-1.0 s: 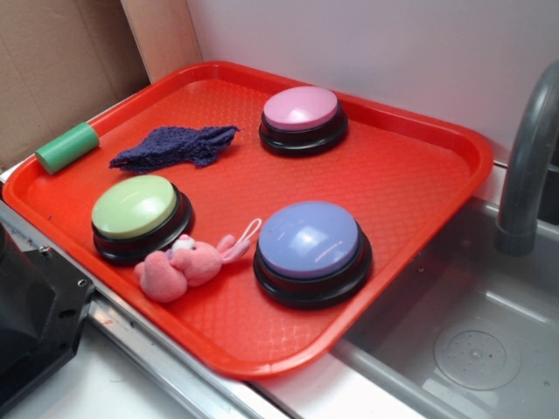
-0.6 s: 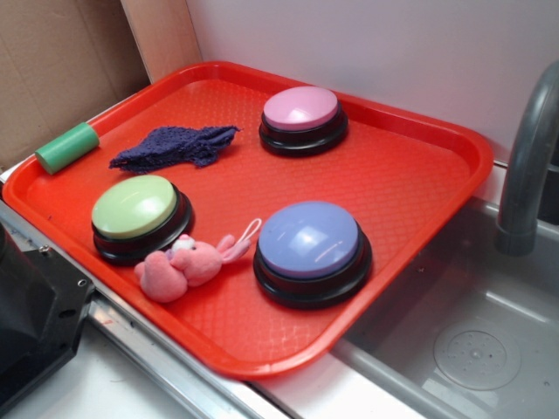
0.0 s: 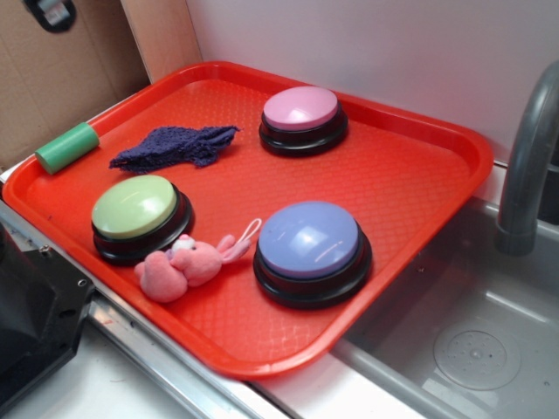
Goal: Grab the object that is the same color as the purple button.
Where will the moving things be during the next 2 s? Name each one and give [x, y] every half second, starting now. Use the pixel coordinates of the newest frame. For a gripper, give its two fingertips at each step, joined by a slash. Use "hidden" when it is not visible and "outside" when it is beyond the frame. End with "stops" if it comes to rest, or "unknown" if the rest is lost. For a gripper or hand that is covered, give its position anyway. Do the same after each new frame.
robot's right gripper: outside/[73, 20] [140, 47]/[147, 85] [175, 105]/[177, 144] [177, 134]/[178, 170] [176, 137]/[182, 161]

